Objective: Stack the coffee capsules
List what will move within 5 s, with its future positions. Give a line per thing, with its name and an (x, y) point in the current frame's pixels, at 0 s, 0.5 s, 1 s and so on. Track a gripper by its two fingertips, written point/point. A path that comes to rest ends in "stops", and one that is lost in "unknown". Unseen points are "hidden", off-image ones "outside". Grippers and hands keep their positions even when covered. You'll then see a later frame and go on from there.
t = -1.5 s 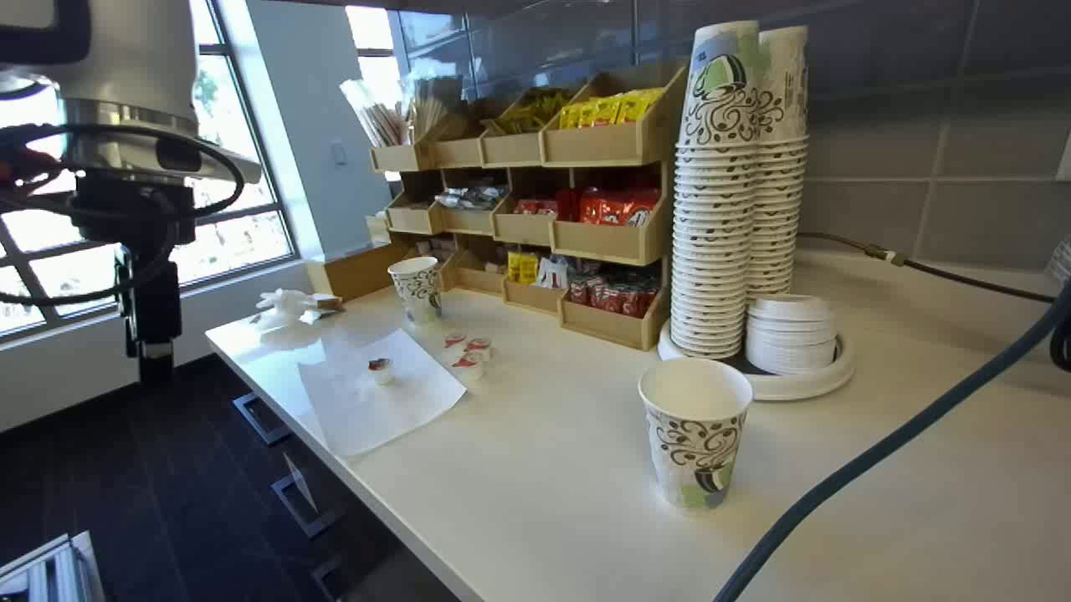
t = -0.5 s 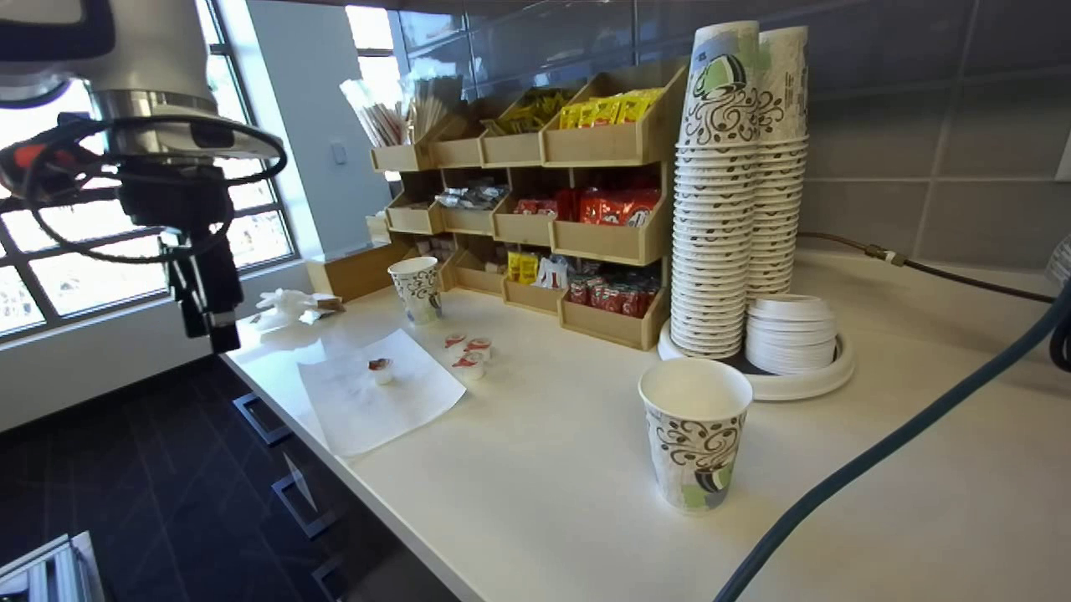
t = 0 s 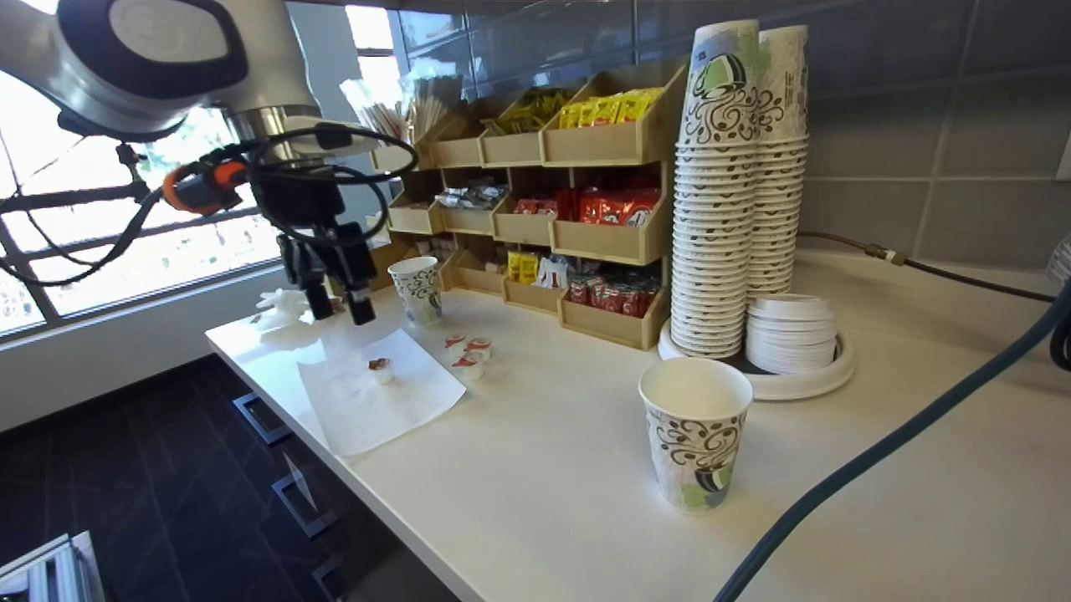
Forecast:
white coffee capsule with red lid: (469, 366) (469, 366) (469, 366) (469, 366) (469, 366) (469, 366) (474, 366) (481, 366) (489, 366) (492, 361) (494, 333)
gripper: (364, 322)/(327, 318) (394, 327)/(355, 323) (428, 340)/(389, 333) (460, 349)/(419, 341) (477, 355)/(444, 349) (486, 359)/(455, 354) (489, 363)/(461, 358) (489, 361)/(474, 358) (490, 354)/(487, 354) (498, 352)/(497, 352) (498, 319)/(497, 319)

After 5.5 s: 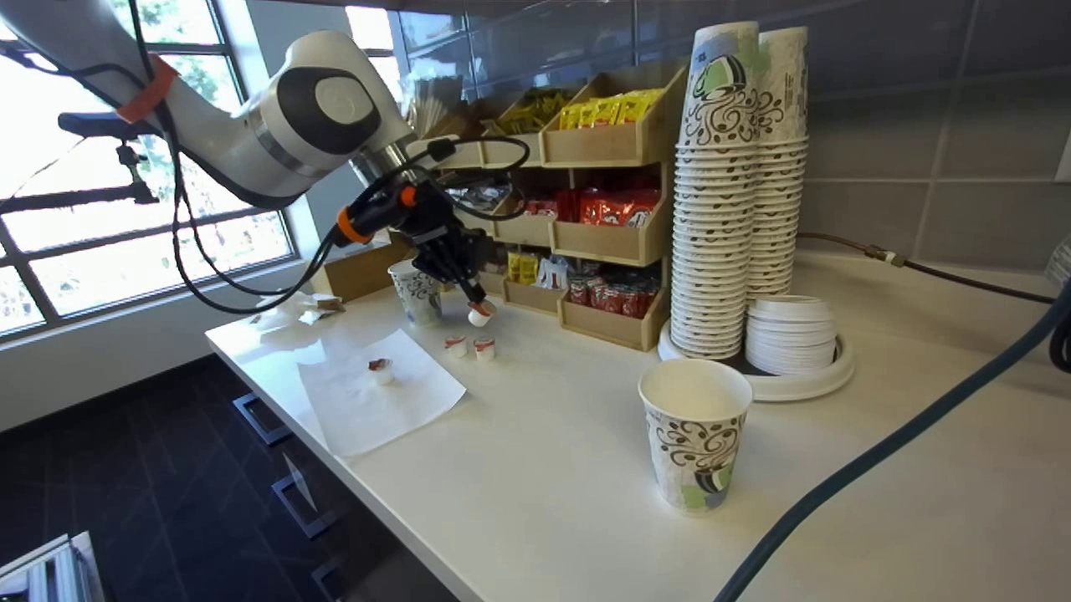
gripper: (481, 299)/(480, 299) (475, 306)/(475, 306) (474, 317)/(473, 317) (477, 316)/(476, 317) (475, 317)/(474, 317) (478, 318)/(477, 318) (480, 319)/(480, 319) (485, 318)/(481, 321) (491, 310)/(470, 325) (494, 291)/(462, 314) (490, 269)/(450, 288)

